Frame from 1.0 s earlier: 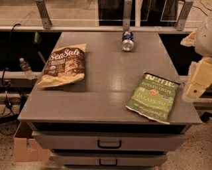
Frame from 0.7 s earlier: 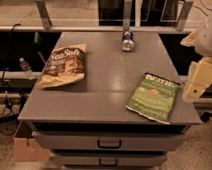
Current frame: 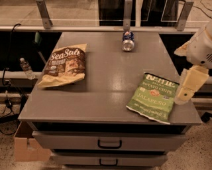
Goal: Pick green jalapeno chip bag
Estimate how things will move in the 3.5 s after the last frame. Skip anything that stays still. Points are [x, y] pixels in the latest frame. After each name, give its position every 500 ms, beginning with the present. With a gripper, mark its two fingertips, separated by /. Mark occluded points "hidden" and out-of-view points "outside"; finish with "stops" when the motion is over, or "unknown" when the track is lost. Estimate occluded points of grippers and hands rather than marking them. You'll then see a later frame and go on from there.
green jalapeno chip bag: [154, 97] [154, 97] [154, 97] [154, 97] [153, 95] [153, 93] [148, 84] [141, 71]
robot gripper: [179, 103]/[175, 52] [169, 106]/[167, 62] [164, 110]/[163, 68] [160, 110]/[160, 71] [157, 107]/[156, 77] [154, 99]/[155, 82] [150, 88]/[151, 76] [145, 75]/[146, 63]

